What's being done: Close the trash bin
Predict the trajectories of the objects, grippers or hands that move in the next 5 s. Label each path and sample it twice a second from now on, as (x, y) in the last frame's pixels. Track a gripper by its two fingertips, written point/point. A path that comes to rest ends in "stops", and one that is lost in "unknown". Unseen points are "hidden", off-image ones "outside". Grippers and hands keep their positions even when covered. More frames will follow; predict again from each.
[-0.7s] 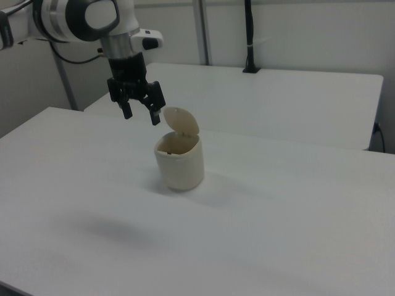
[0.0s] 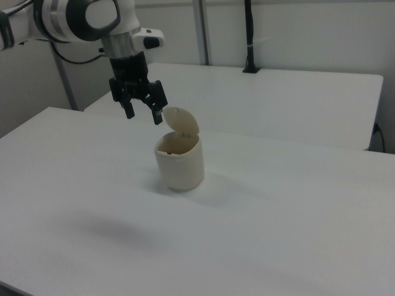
cream trash bin lid: (181, 121) (181, 121) (181, 121) (181, 121) (181, 121) (181, 123) (179, 130) (178, 137) (177, 142) stops
gripper: (159, 123)/(134, 118) (159, 123)/(134, 118) (153, 128)/(139, 125) (155, 115)/(154, 115) (177, 87)/(177, 87) (182, 98)/(182, 98) (176, 113)/(176, 113) (170, 136)/(169, 136) (169, 144)/(169, 144) (169, 145)/(169, 144) (154, 134)/(147, 132)

